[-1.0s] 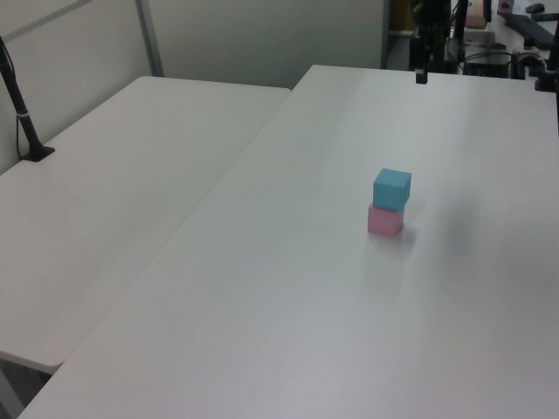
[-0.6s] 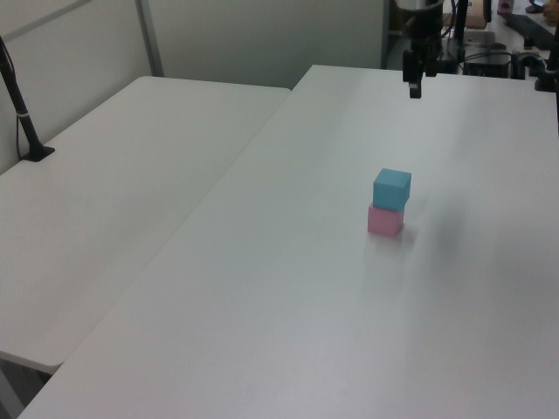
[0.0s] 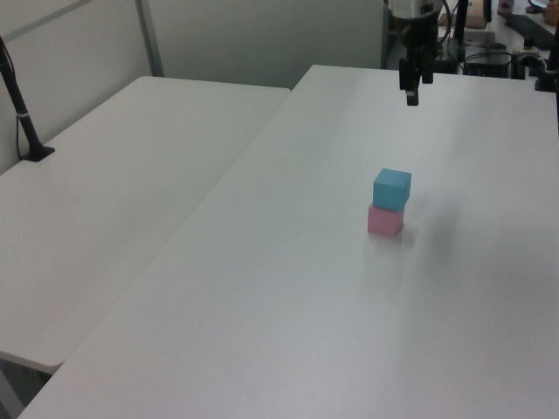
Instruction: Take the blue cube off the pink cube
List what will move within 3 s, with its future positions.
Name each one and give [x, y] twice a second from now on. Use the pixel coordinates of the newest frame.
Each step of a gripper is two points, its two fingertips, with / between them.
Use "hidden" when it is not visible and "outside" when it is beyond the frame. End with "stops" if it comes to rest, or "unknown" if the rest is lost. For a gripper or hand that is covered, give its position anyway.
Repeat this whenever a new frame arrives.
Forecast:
blue cube: [392, 190] [392, 190] [391, 191] [407, 157] [435, 142] [458, 146] [460, 153]
robot gripper: [412, 104]/[421, 84] [385, 178]/[395, 152] [383, 201]/[391, 179] [401, 166]/[407, 148] [432, 150]/[436, 134] [456, 151]/[458, 136] [459, 155]/[461, 140]

